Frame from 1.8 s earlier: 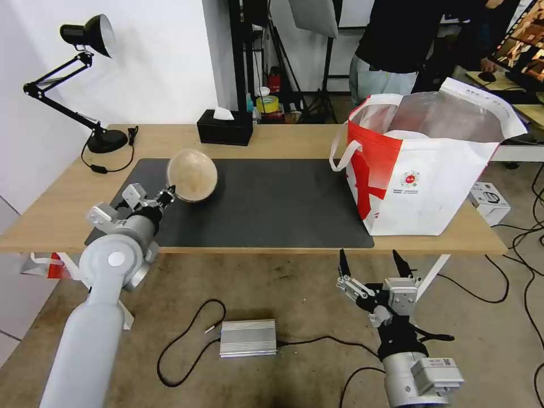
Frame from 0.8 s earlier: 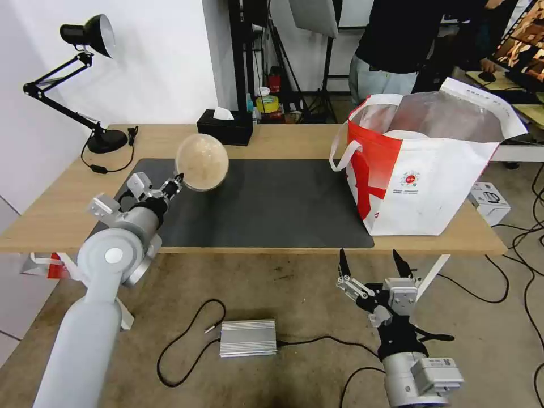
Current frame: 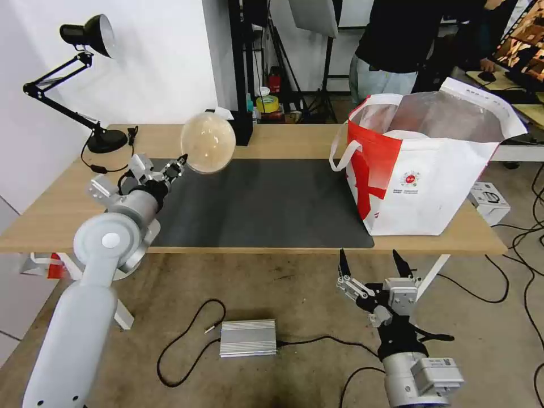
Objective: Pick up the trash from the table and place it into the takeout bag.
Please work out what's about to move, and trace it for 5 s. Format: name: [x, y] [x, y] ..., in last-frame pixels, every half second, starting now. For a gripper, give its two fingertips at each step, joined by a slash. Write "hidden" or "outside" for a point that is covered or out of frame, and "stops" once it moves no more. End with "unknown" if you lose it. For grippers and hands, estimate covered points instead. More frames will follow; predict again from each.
beige plastic bowl: [208, 143] [204, 117] [218, 110] [233, 96] [251, 86] [274, 81] [293, 73] [308, 66] [324, 61] [341, 57] [358, 59]
left gripper: [185, 155]/[188, 156] [178, 130]/[181, 131] [192, 122]/[195, 122] [206, 107]/[209, 109] [225, 96]/[227, 98] [248, 90]/[250, 91] [266, 81]/[268, 83] [280, 73]/[283, 75] [297, 68]/[299, 69] [312, 63]/[314, 65] [330, 65]/[332, 66]

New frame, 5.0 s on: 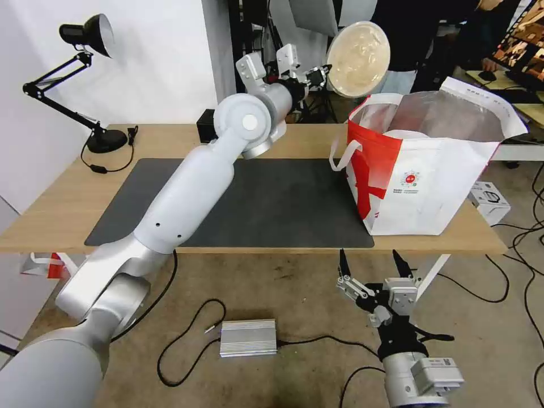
beige plastic bowl: [358, 59] [371, 59] [390, 66] [405, 76] [411, 92] [414, 110] [407, 114] [399, 118] [391, 122] [385, 124] [378, 127]
left gripper: [330, 65]/[332, 66] [343, 65]/[345, 66] [360, 71]/[362, 73] [374, 80]/[377, 82] [381, 95]/[384, 98] [385, 114]/[388, 116] [383, 108]/[396, 113] [382, 102]/[405, 109] [380, 95]/[415, 105] [368, 93]/[402, 100] [355, 91]/[390, 96]

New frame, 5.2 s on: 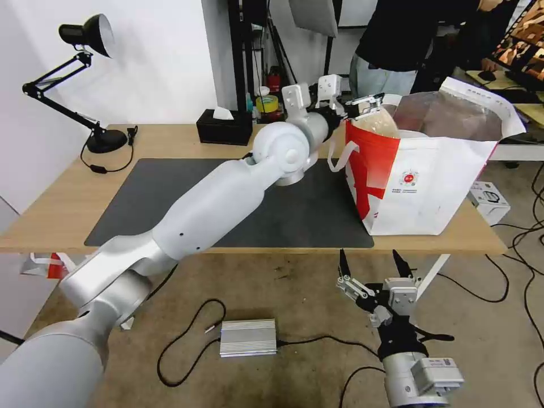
left gripper: [350, 90]/[385, 94] [325, 89]/[362, 89] [305, 90]/[343, 86] [283, 96]/[320, 97] [260, 106]/[297, 109] [242, 114]/[279, 118] [227, 123]/[265, 127] [218, 132]/[257, 135] [208, 141]/[248, 143] [212, 156]/[252, 159] [213, 176]/[253, 180]

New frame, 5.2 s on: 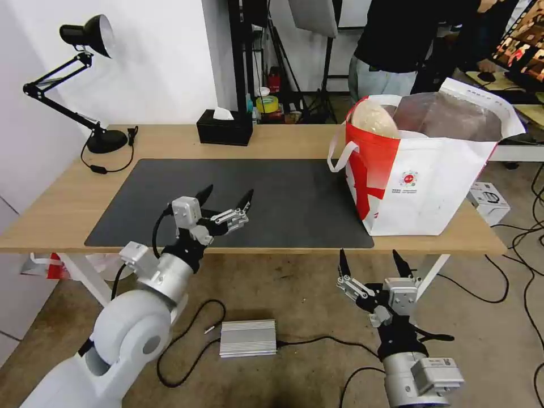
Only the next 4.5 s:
left gripper: [212, 184]/[253, 189] [207, 189]/[249, 193] [195, 196]/[237, 199] [186, 209]/[230, 208] [172, 220]/[217, 216] [157, 230]/[205, 224] [156, 237]/[204, 231] [155, 242]/[204, 237] [156, 245]/[205, 242] [155, 246]/[204, 243]

